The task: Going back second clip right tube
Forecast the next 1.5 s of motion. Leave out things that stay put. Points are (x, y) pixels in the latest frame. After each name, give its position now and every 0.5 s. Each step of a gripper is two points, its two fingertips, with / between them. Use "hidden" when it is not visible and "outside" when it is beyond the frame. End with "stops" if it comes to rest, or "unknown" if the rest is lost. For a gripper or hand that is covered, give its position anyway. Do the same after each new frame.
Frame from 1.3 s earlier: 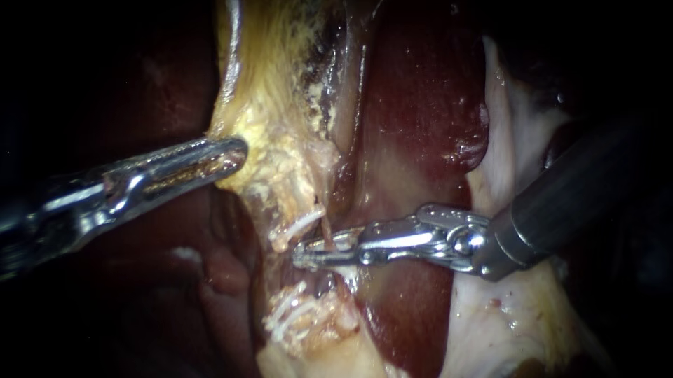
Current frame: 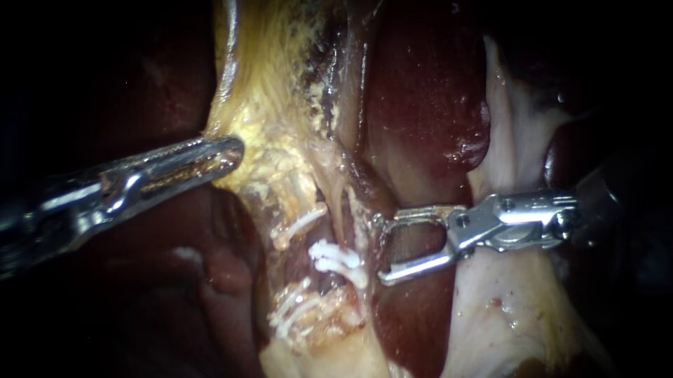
yellowish gallbladder with tubes: (288, 131) (288, 131) (294, 133) (302, 134)
left gripper: (242, 144)/(240, 156) (241, 144)/(239, 156) (251, 146)/(249, 159) (266, 150)/(264, 163)
right gripper: (375, 219)/(382, 279) (382, 211)/(389, 273) (401, 186)/(413, 256) (410, 173)/(422, 246)

